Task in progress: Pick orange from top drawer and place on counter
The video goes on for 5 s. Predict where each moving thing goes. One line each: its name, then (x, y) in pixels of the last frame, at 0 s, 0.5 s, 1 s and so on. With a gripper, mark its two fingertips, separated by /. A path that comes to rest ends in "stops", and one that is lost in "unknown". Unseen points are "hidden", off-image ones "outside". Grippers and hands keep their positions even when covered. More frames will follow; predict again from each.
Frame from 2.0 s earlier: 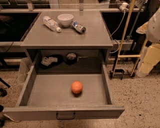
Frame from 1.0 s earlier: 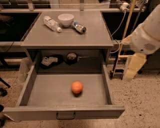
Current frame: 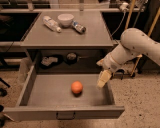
robot gripper: (99, 88)/(97, 63) (95, 93)/(94, 69) (88, 96)/(89, 72) (86, 94)/(88, 71) (83, 95)/(86, 72) (76, 96)/(82, 74) (76, 96)/(82, 73) (75, 97)/(84, 74) (73, 99)/(82, 75) (71, 102)/(81, 77) (69, 103)/(79, 78)

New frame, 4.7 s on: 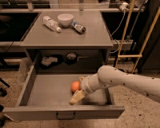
orange: (77, 87) (77, 87) (75, 89) (74, 91) (74, 90) (79, 74) (86, 54) (92, 39) (93, 33) (94, 26) (94, 24)
robot gripper: (70, 103)/(80, 78) (68, 103)/(78, 78) (68, 99)/(75, 81) (68, 96)/(73, 84) (68, 94)/(73, 83) (73, 78)/(78, 67) (79, 57)/(85, 47) (84, 40)/(91, 32) (86, 33)/(92, 27) (86, 27)/(92, 21) (87, 24)/(92, 19)

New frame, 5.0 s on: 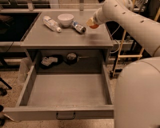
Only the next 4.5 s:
orange: (94, 24) (97, 30) (98, 32) (98, 32) (98, 32) (96, 31) (93, 28) (91, 30) (93, 30) (96, 30)
robot gripper: (87, 24)/(92, 19) (90, 30)/(96, 25) (90, 32)/(97, 27) (90, 32)/(97, 27) (90, 32)/(97, 27) (89, 37)/(102, 20) (96, 40)/(110, 21) (115, 39)/(133, 18) (133, 36)/(151, 14) (145, 34)/(159, 11)

